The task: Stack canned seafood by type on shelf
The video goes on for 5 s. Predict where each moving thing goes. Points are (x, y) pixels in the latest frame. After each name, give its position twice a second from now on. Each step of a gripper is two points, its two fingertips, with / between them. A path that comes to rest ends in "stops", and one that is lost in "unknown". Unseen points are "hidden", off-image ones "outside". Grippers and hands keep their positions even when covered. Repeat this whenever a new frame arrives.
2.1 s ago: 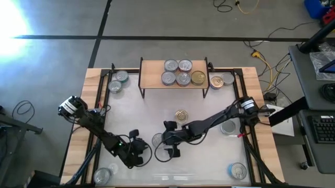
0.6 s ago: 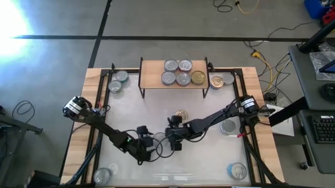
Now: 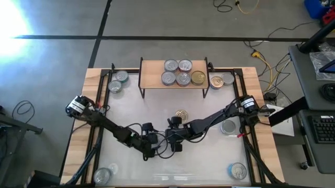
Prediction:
silver can: (160, 139) (160, 139) (156, 131) (147, 110) (149, 82) (152, 78) (153, 80) (153, 77) (153, 77) (154, 78) (155, 80)
robot's left gripper: (160, 133)/(161, 147) (163, 135)/(164, 149) (160, 134)/(161, 147) (147, 105)/(150, 118) (145, 76)/(149, 89) (148, 72)/(152, 85) (148, 74)/(151, 87) (147, 66)/(150, 80) (148, 65)/(153, 77) (151, 67)/(155, 80) (147, 85)/(149, 100)
robot's right gripper: (167, 139)/(168, 126) (168, 139)/(168, 126) (170, 139)/(170, 125) (174, 129)/(176, 114) (179, 130)/(181, 115) (185, 125)/(187, 111) (176, 113)/(178, 98) (169, 98)/(173, 83) (181, 87)/(187, 74) (188, 81)/(196, 69) (182, 101)/(186, 86)

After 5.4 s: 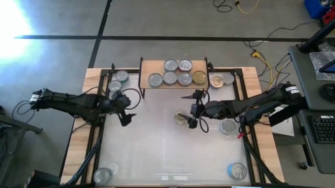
robot's left gripper: (131, 102)/(136, 114) (141, 110)/(144, 121) (146, 131)/(148, 143) (107, 171)/(112, 183) (113, 165)/(119, 174) (126, 120)/(132, 126) (118, 109)/(122, 113) (111, 94)/(112, 94) (122, 76)/(122, 76) (123, 72)/(123, 72) (125, 75)/(125, 75)
robot's right gripper: (178, 113)/(181, 98) (179, 121)/(180, 107) (186, 130)/(187, 116) (184, 146)/(183, 131) (202, 145)/(205, 131) (217, 112)/(224, 100) (202, 116)/(205, 107) (200, 117)/(201, 110) (197, 112)/(199, 105) (198, 114)/(200, 107) (204, 112)/(206, 105)

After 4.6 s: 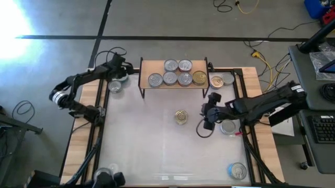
blue can with silver lid: (237, 171) (237, 171) (237, 171) hidden hidden hidden hidden (204, 167) (196, 159) (183, 153) (170, 152)
robot's left gripper: (124, 73)/(124, 73) (125, 75)/(125, 75) (121, 75)/(121, 75) (124, 73)/(124, 73) (130, 80)/(130, 80) (136, 116)/(136, 116) (139, 145)/(139, 145) (149, 154)/(149, 157) (163, 155)/(162, 165) (165, 152)/(163, 162) (162, 148)/(161, 158)
robot's right gripper: (200, 113)/(202, 106) (204, 112)/(206, 104) (204, 113)/(206, 106) (221, 144)/(222, 138) (239, 174)/(240, 173) (224, 175)/(224, 175) (201, 176)/(201, 175) (225, 182)/(227, 178) (196, 158)/(198, 151) (200, 153)/(201, 146) (179, 146)/(178, 139)

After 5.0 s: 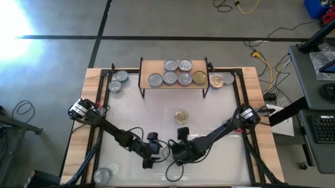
blue can with silver lid: (170, 152) (167, 155) (167, 155) (168, 155) (168, 155) (167, 155) (166, 156) (166, 156) (166, 156) (161, 133) (156, 106)
robot's left gripper: (162, 148)/(161, 158) (161, 157)/(158, 168) (156, 154)/(155, 164) (163, 150)/(162, 163) (160, 146)/(159, 158) (163, 145)/(162, 159) (164, 147)/(163, 161) (165, 148)/(165, 163) (169, 148)/(169, 163) (165, 143)/(166, 157) (157, 105)/(157, 119)
robot's right gripper: (179, 146)/(178, 139) (173, 146)/(171, 139) (180, 154)/(179, 146) (177, 154)/(176, 145) (176, 153)/(176, 144) (175, 154)/(175, 143) (177, 154)/(177, 143) (173, 158)/(173, 148) (173, 159)/(173, 148) (177, 156)/(177, 146) (173, 129)/(174, 120)

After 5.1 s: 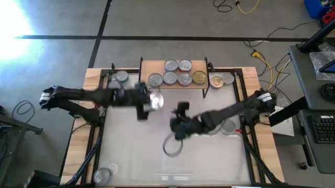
blue can with silver lid: (155, 101) (151, 70) (151, 62) (153, 62) (154, 63) stops
robot's left gripper: (155, 94)/(156, 108) (148, 62)/(150, 75) (148, 55)/(151, 67) (151, 56)/(153, 68) (151, 57)/(153, 68) (152, 58)/(154, 70) (147, 54)/(149, 67) (150, 74)/(150, 87) (154, 74)/(156, 84) (156, 78)/(156, 78) (153, 75)/(153, 75)
robot's right gripper: (171, 120)/(172, 112) (158, 81)/(160, 75) (154, 61)/(154, 61) (156, 63)/(156, 63) (154, 61)/(154, 60) (151, 64)/(151, 64) (151, 62)/(151, 62) (158, 61)/(158, 61) (164, 83)/(164, 83) (171, 105)/(171, 105) (174, 125)/(174, 125)

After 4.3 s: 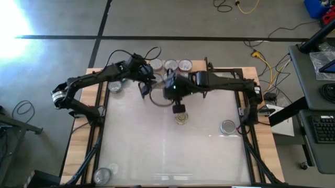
silver can: (103, 176) (103, 176) (103, 176) (103, 176) hidden hidden (124, 170) (124, 171) (127, 170) (138, 155) (141, 151)
robot's left gripper: (156, 79)/(157, 82) (155, 77)/(155, 77) (153, 90)/(153, 91) (129, 154)/(129, 154) (105, 173)/(105, 174) (108, 178)/(108, 178) (135, 162)/(135, 162) (107, 178)/(107, 178) (120, 178)/(120, 178) (144, 161)/(144, 161) (135, 157)/(135, 158)
robot's right gripper: (168, 97)/(168, 97) (173, 117)/(173, 117) (175, 137)/(175, 136) (171, 153)/(171, 153) (168, 160)/(168, 160) (169, 161)/(169, 161) (168, 160)/(168, 160) (166, 154)/(166, 154) (165, 153)/(165, 153) (166, 156)/(166, 155) (166, 160)/(166, 160)

